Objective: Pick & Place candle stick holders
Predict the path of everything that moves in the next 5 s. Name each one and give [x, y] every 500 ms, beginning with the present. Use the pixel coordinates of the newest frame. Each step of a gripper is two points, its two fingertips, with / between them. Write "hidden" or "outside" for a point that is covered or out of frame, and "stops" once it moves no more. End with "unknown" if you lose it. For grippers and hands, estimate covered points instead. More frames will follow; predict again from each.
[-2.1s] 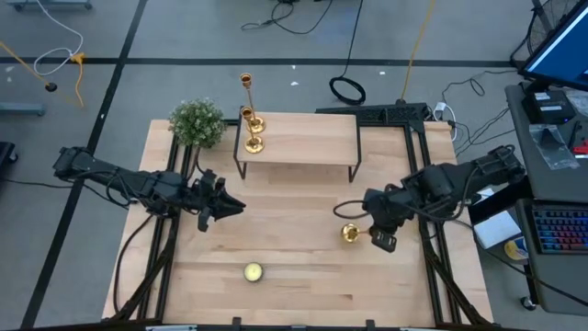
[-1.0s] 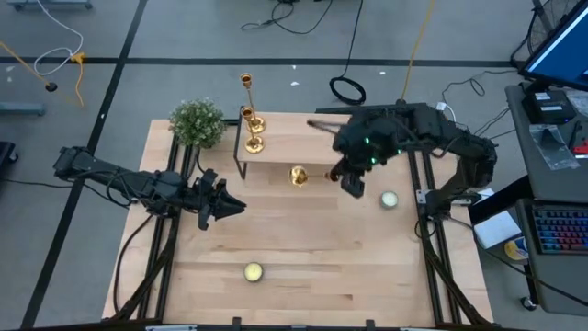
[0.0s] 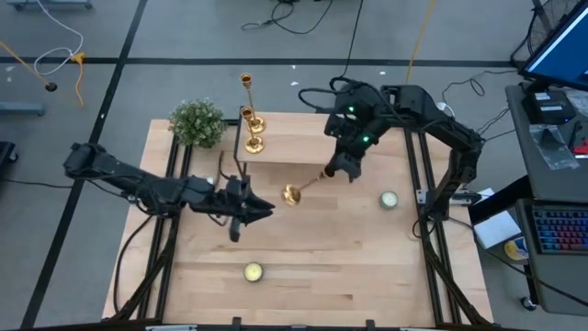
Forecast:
gold candlestick holder: [303, 188] [320, 192] [318, 192] [314, 202] [308, 208] [310, 215] [308, 216] [310, 217] [312, 219] stops
robot's left gripper: [275, 207]/[275, 212] [280, 197]/[281, 202] [283, 194]/[284, 199] [283, 184]/[285, 190] [303, 199]/[303, 204] [309, 196]/[309, 202] [313, 198]/[313, 211] [324, 199]/[324, 213] stops
robot's right gripper: [327, 172]/[327, 172] [342, 174]/[342, 174] [336, 179]/[336, 179] [331, 187]/[331, 187] [323, 192]/[323, 192] [325, 202]/[325, 202] [323, 201]/[323, 201] [324, 202]/[324, 202] [324, 204]/[324, 204] [324, 208]/[324, 208] [325, 212]/[325, 212]

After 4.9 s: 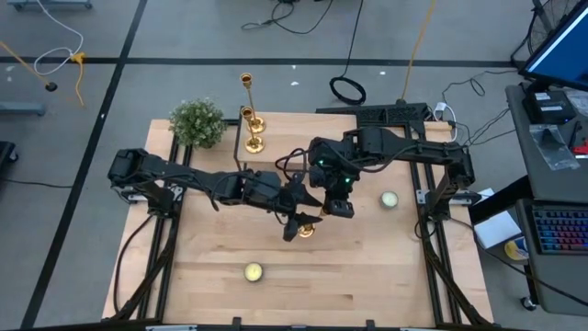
gold candlestick holder: [313, 221] [313, 228] [318, 228] [312, 227] [307, 227] [304, 230] [303, 229] [309, 221] [311, 217] [307, 227] [310, 196]
robot's left gripper: [324, 203]/[324, 217] [324, 197]/[325, 211] [324, 206]/[323, 220] [326, 208]/[324, 222] [325, 209]/[323, 223] [324, 215]/[323, 223] [323, 213]/[322, 221] [324, 213]/[323, 220] [324, 211]/[324, 218] [322, 214]/[321, 221] [322, 182]/[324, 189]
robot's right gripper: [325, 211]/[325, 211] [327, 217]/[327, 217] [330, 217]/[330, 217] [324, 216]/[324, 216] [320, 215]/[320, 215] [317, 219]/[317, 219] [317, 217]/[316, 213] [322, 211]/[320, 203] [322, 204]/[321, 196] [318, 188]/[318, 179] [334, 180]/[334, 170]

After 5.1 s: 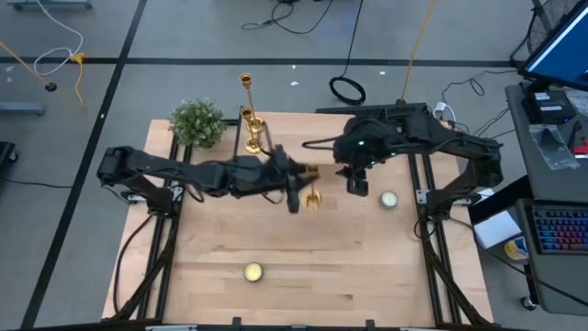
gold candlestick holder: [311, 188] [298, 141] [289, 124] [289, 125] [288, 127] [287, 126] [287, 125] [289, 126] [289, 125] stops
robot's left gripper: [318, 168]/[320, 174] [297, 107]/[303, 112] [292, 96]/[300, 100] [290, 99]/[297, 103] [291, 102]/[298, 106] [290, 103]/[297, 107] [292, 102]/[299, 107] [294, 104]/[300, 108] [291, 102]/[298, 106] [288, 100]/[301, 108] [283, 95]/[298, 103]
robot's right gripper: [336, 174]/[337, 164] [338, 162]/[338, 151] [337, 167]/[337, 156] [335, 171]/[335, 161] stops

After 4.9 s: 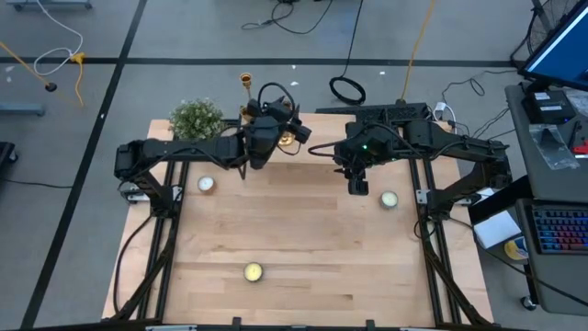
robot's left gripper: [285, 95]/[299, 103] [280, 91]/[295, 98] [258, 91]/[276, 99] [225, 114]/[231, 116] [222, 128]/[222, 128] [227, 136]/[227, 136] stops
robot's right gripper: [334, 171]/[334, 160] [334, 170]/[334, 160] [331, 164]/[331, 155] [306, 147]/[306, 144] [298, 127]/[300, 118] [286, 121]/[292, 106] [289, 125]/[294, 115] [292, 128]/[292, 127] [298, 132]/[298, 132] [293, 135]/[293, 135] [288, 136]/[288, 136]

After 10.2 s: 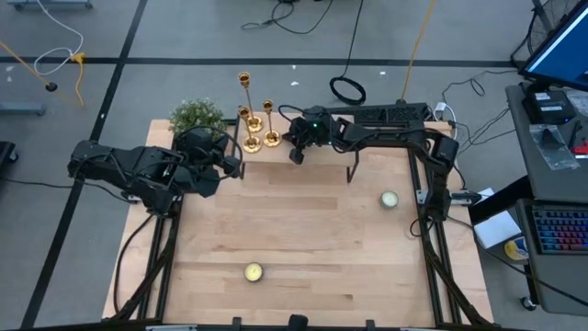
robot's left gripper: [229, 135]/[230, 136] [229, 135]/[230, 135] [232, 136]/[233, 137] [240, 144]/[241, 144] [248, 150]/[249, 150] [248, 150]/[249, 151] [249, 152]/[250, 152] stops
robot's right gripper: [282, 138]/[282, 138] [284, 133]/[284, 133] [305, 128]/[305, 128] [376, 153]/[376, 153] [401, 170]/[405, 164] [394, 198]/[409, 187] [381, 201]/[399, 194] [382, 198]/[401, 193] [381, 194]/[401, 190] [384, 205]/[403, 202] [384, 204]/[402, 201]

